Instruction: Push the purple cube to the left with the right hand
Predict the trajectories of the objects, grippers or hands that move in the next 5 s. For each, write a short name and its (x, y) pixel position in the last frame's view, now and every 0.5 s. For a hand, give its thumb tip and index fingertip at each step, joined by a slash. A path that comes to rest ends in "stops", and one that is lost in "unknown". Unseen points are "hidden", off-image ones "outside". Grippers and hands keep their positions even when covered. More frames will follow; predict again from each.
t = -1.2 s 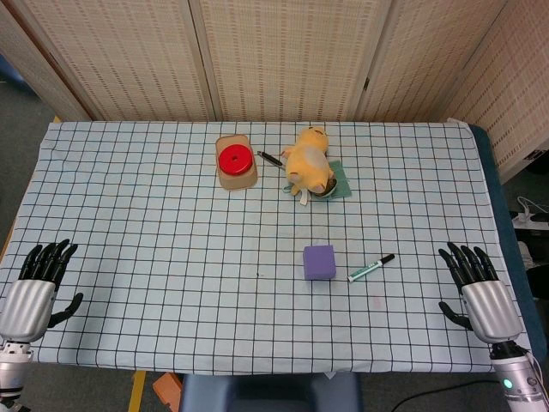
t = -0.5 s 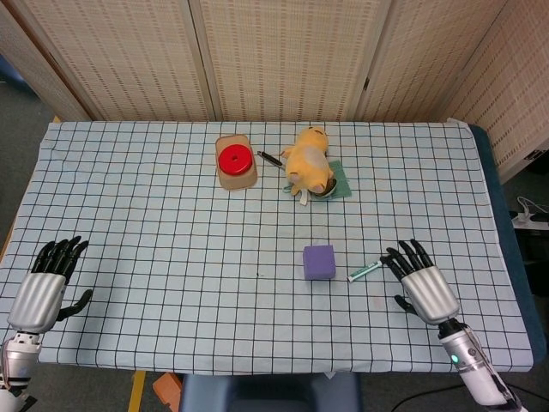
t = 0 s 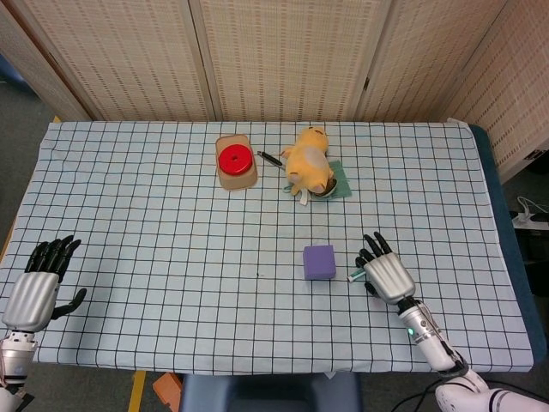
purple cube: (319, 263) (319, 263) (319, 263) (319, 263) (319, 263) (319, 263) (312, 261) (304, 260) (275, 258) (249, 262) (220, 265)
green marker with black cap: (371, 268) (371, 268) (375, 271) (380, 272) (386, 268) (391, 257) (372, 254) (347, 254) (318, 251) (290, 254) (262, 257)
left robot hand: (84, 289)/(80, 240) (84, 288)/(80, 240) (83, 287)/(79, 239) (81, 286)/(78, 239) (79, 286)/(74, 239) (79, 287)/(75, 240) (78, 288)/(74, 240) (76, 288)/(72, 240) (75, 287)/(70, 240) (71, 287)/(66, 239) (68, 287)/(62, 239)
right robot hand: (365, 283)/(358, 263) (363, 279)/(355, 262) (365, 279)/(359, 263) (368, 279)/(362, 264) (375, 274)/(370, 260) (379, 262)/(375, 247) (359, 259)/(355, 243) (334, 259)/(329, 243) (305, 257)/(300, 240) (275, 259)/(271, 243) (246, 263)/(241, 247)

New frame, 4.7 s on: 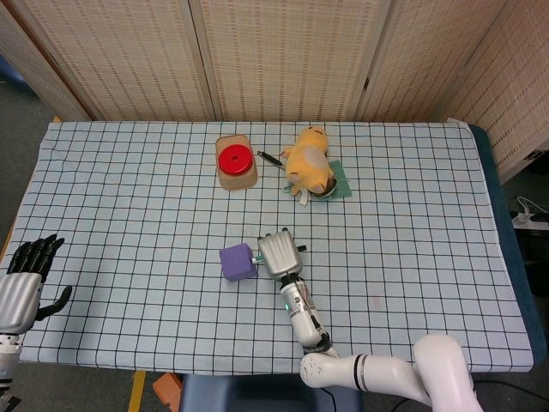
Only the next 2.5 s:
purple cube: (238, 263) (208, 267) (202, 268) stops
green marker with black cap: (280, 254) (250, 259) (257, 256) (322, 254) (370, 263) (366, 257)
left robot hand: (70, 287)/(63, 239) (67, 288)/(61, 239) (69, 290)/(64, 242) (74, 294)/(71, 246) (78, 295)/(75, 247) (78, 294)/(76, 246)
right robot hand: (264, 260)/(260, 244) (233, 265)/(229, 249) (240, 262)/(237, 246) (308, 260)/(303, 244) (358, 270)/(354, 251) (365, 280)/(356, 248)

